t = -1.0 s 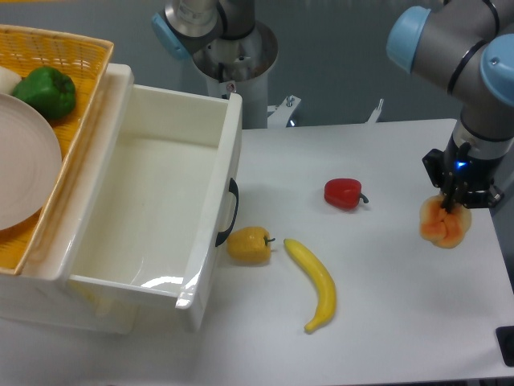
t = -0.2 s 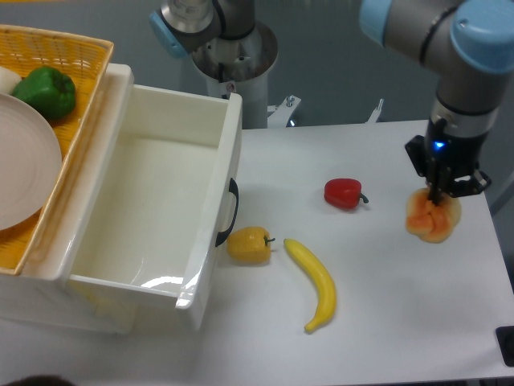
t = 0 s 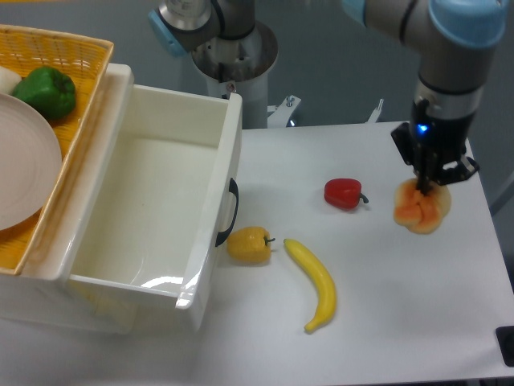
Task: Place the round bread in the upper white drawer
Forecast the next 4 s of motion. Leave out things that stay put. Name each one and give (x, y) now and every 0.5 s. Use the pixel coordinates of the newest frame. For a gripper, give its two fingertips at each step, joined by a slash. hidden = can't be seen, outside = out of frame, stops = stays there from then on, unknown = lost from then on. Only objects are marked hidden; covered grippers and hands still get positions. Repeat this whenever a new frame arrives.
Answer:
round bread: (422, 207) (361, 189) (237, 189) (167, 180) (150, 172) (186, 171) stops
gripper: (413, 194)/(413, 194) (354, 174)/(354, 174) (231, 173)/(231, 173) (162, 163)/(162, 163) (146, 164)/(139, 154) (165, 189)/(140, 155) (231, 186)/(191, 158) (337, 157)/(282, 141) (425, 155)/(372, 140)

